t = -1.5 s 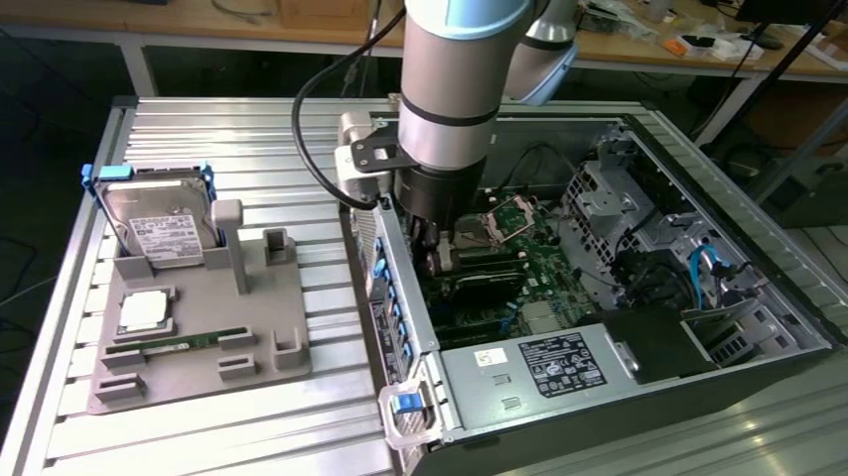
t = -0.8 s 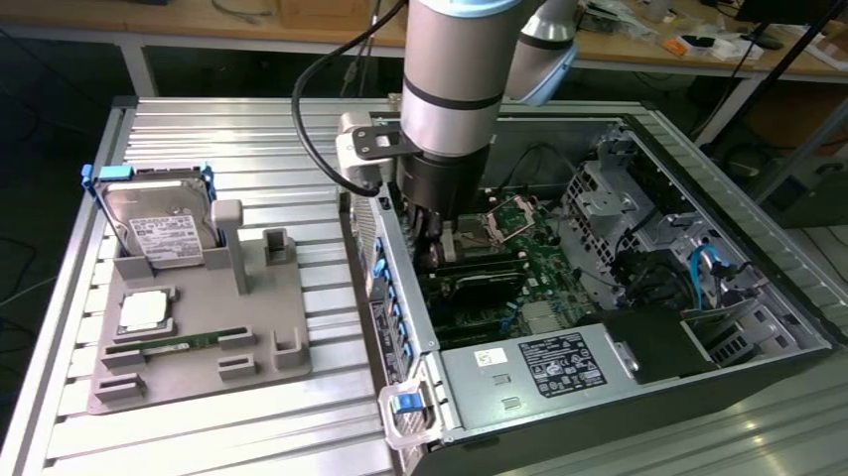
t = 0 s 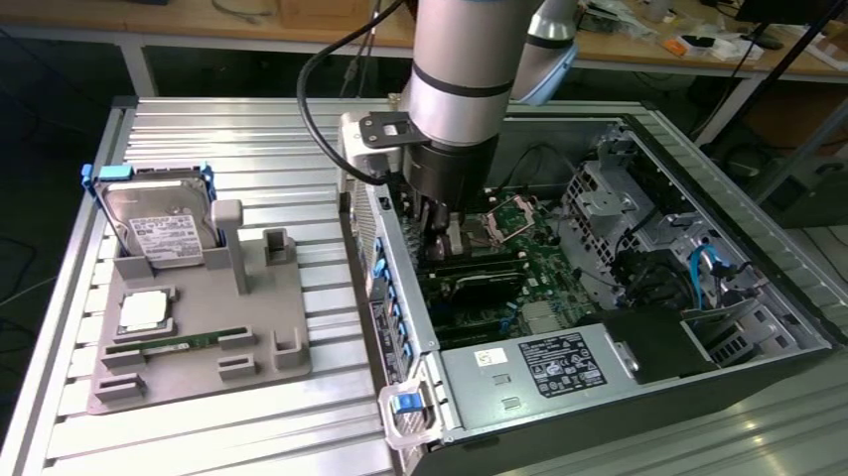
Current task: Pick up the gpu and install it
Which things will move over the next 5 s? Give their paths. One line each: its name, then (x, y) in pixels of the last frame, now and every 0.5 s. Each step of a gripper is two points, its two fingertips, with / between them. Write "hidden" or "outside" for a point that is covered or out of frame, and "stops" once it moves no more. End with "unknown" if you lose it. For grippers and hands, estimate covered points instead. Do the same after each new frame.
gripper: (429, 259)/(429, 260) (426, 260)/(426, 260) (419, 254)/(419, 255) (413, 252)/(413, 252) (410, 252)/(410, 253) (410, 255)/(410, 255) (411, 259)/(411, 259) stops

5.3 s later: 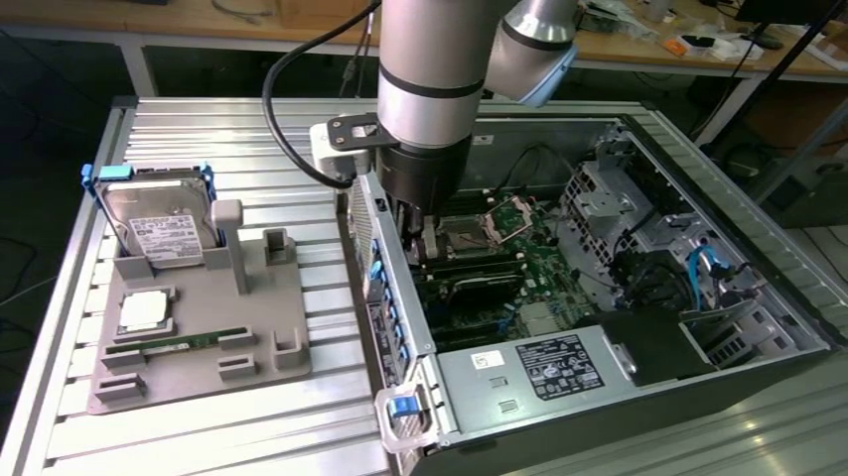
gripper: (406, 264)/(406, 264) (404, 264)/(404, 264) (404, 263)/(404, 263) (405, 261)/(405, 261) (414, 258)/(414, 259) (425, 257)/(425, 257) (424, 256)/(424, 256) (423, 249)/(423, 250) stops

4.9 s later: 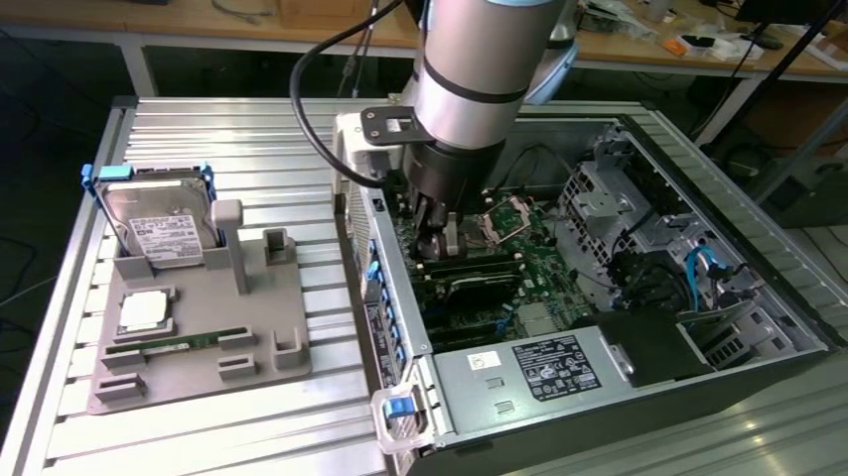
gripper: (420, 250)/(421, 251) (415, 249)/(415, 249) (403, 247)/(403, 248) (409, 247)/(409, 248) (420, 247)/(420, 248) (418, 248)/(418, 249) (418, 257)/(419, 258) (415, 263)/(415, 264) (409, 264)/(409, 264) stops

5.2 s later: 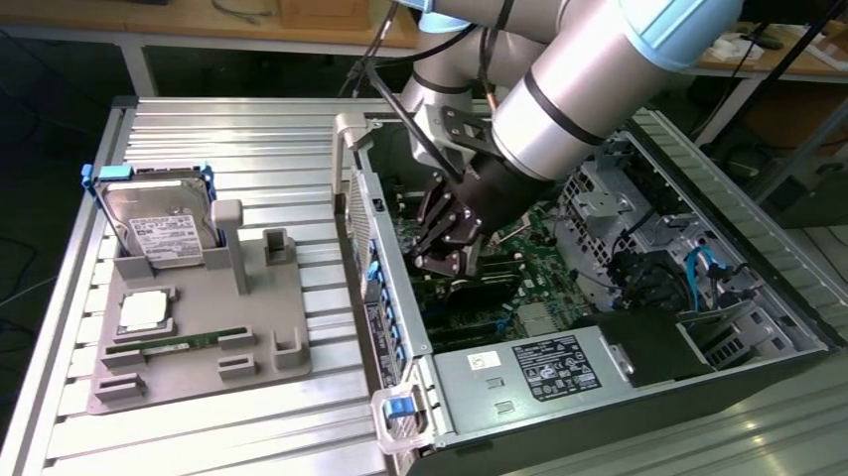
gripper: (412, 269)/(412, 270) (419, 270)/(419, 270) (421, 272)/(422, 273) (425, 285)/(425, 286) (424, 293)/(424, 293) (418, 294)/(418, 294) (414, 282)/(414, 283) (411, 274)/(411, 275) (410, 276)/(410, 277) (412, 281)/(412, 281) (420, 281)/(420, 281)

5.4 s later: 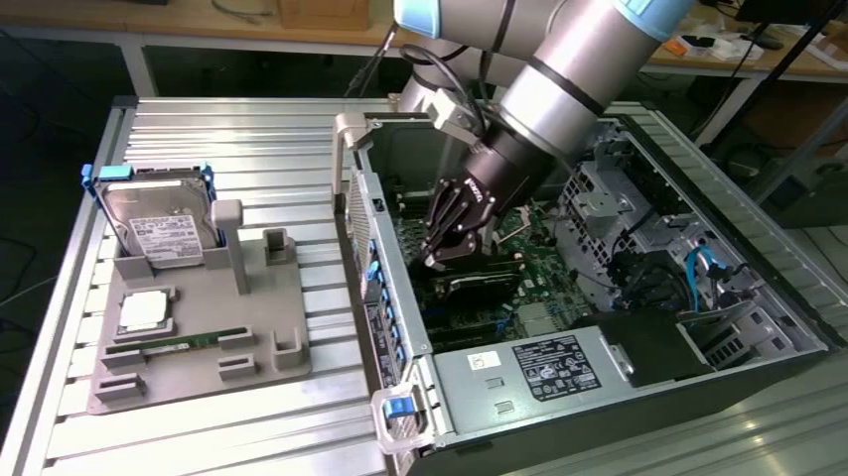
gripper: (419, 276)/(419, 276) (412, 268)/(412, 269) (413, 265)/(413, 266) (410, 264)/(410, 265) (409, 267)/(409, 267) (408, 268)/(409, 268) (409, 265)/(409, 265) (406, 262)/(406, 263) (404, 264)/(404, 264) (403, 267)/(403, 267) (411, 265)/(411, 265)

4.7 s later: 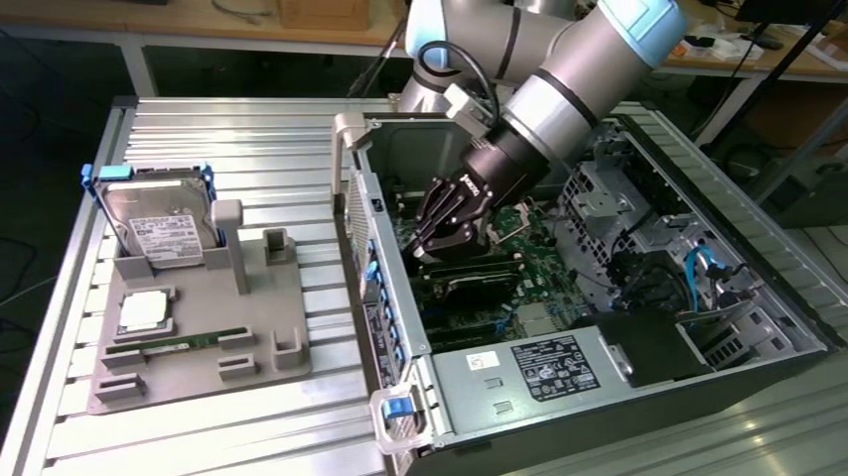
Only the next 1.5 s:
gripper: (405, 267)/(405, 267) (416, 264)/(416, 264) (419, 254)/(419, 255) (416, 255)/(416, 255)

